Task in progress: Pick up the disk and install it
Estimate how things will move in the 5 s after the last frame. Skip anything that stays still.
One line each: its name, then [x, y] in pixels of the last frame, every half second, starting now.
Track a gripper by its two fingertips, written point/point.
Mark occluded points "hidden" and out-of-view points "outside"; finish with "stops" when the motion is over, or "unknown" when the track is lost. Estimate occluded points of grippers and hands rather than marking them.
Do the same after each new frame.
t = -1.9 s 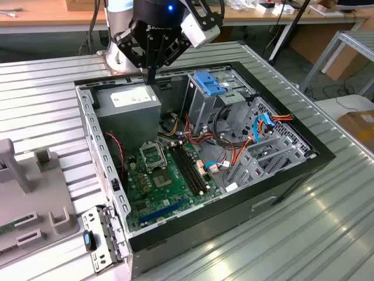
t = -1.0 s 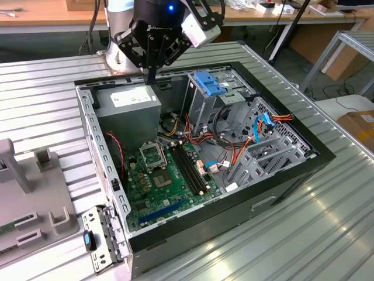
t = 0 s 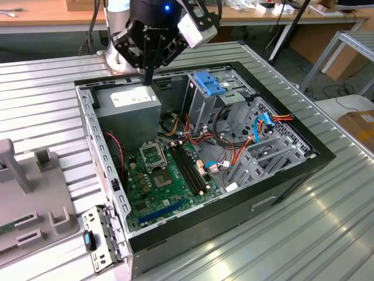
gripper: [148, 84]/[148, 84] [146, 84]/[146, 84] [144, 85]/[143, 85] [141, 85]/[140, 85] [135, 86]/[135, 86] [134, 87]/[134, 87] [131, 87]/[130, 87] [127, 88]/[126, 88] [123, 89]/[123, 89] [117, 90]/[117, 90] [113, 90]/[113, 90]

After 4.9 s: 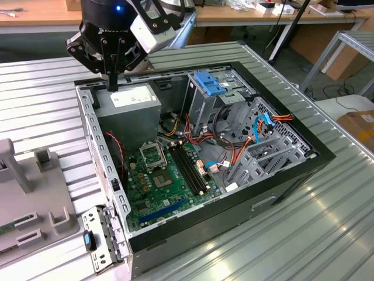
gripper: [114, 90]/[114, 90] [109, 91]/[109, 91] [102, 92]/[102, 92] [97, 93]/[97, 93] [93, 94]/[92, 94] [85, 96]/[85, 96] [79, 97]/[79, 97] [74, 98]/[74, 98] [66, 99]/[65, 99] [59, 100]/[59, 100] [52, 102]/[52, 102]

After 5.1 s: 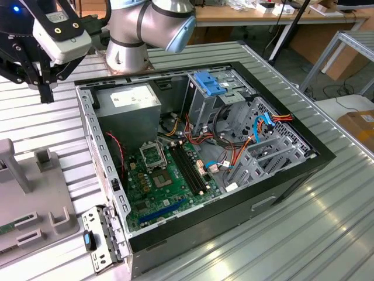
gripper: [51, 102]/[51, 102] [44, 103]/[44, 103] [36, 105]/[36, 105] [29, 106]/[29, 106] [20, 108]/[20, 108] [13, 109]/[12, 109] [5, 111]/[5, 111] outside outside outside outside

